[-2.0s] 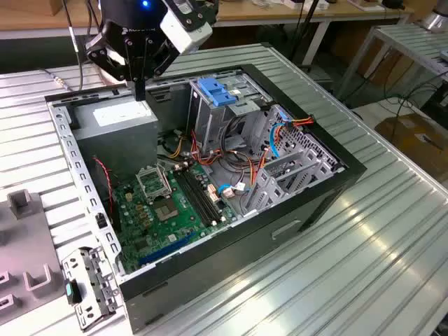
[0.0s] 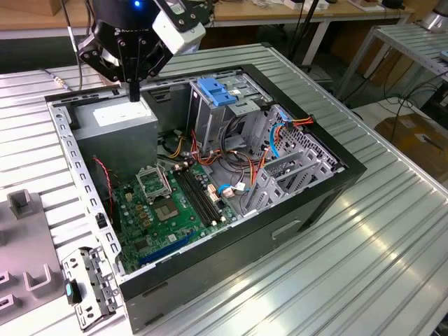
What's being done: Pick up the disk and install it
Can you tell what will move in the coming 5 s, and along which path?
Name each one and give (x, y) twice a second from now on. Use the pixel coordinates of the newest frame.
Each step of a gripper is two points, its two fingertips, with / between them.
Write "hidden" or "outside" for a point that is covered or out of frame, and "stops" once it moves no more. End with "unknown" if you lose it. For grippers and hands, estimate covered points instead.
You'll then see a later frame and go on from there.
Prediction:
gripper: (136, 101)/(136, 101) (134, 101)/(133, 101) (130, 102)/(130, 102) (128, 103)/(127, 103) (125, 103)/(125, 103) (122, 104)/(122, 104) (119, 104)/(119, 104) (117, 105)/(116, 105) (114, 106)/(114, 106) (112, 106)/(111, 106) (108, 107)/(108, 107)

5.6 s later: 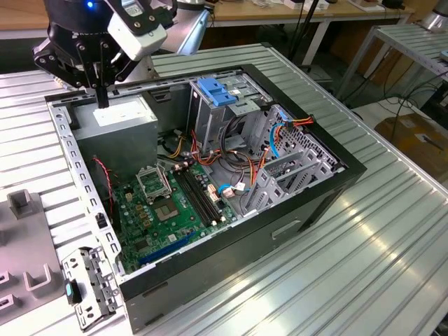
gripper: (105, 107)/(105, 107) (102, 108)/(101, 108) (99, 109)/(98, 109) (95, 110)/(95, 110) (91, 111)/(91, 111) (88, 111)/(87, 111) (84, 112)/(83, 112) (81, 113)/(81, 113) stops

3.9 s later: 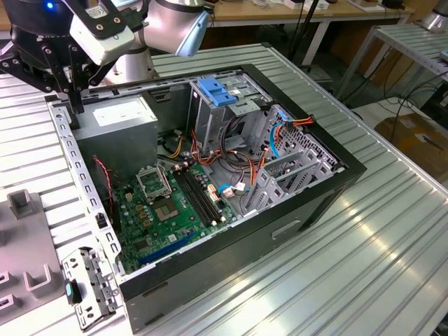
gripper: (81, 113)/(81, 113) (81, 113)/(80, 113) (79, 113)/(79, 113) (75, 114)/(75, 114) (72, 115)/(72, 115) (70, 115)/(69, 116) (67, 116)/(66, 116) (63, 117)/(63, 117) (60, 118)/(60, 118) (57, 119)/(56, 119) (54, 120)/(54, 120)

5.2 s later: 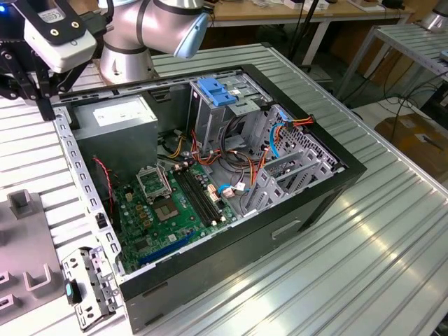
gripper: (53, 120)/(52, 120) (47, 122)/(47, 122) (44, 122)/(44, 122) (43, 120)/(42, 120) (32, 123)/(31, 123) (6, 128)/(6, 128) outside outside outside outside outside

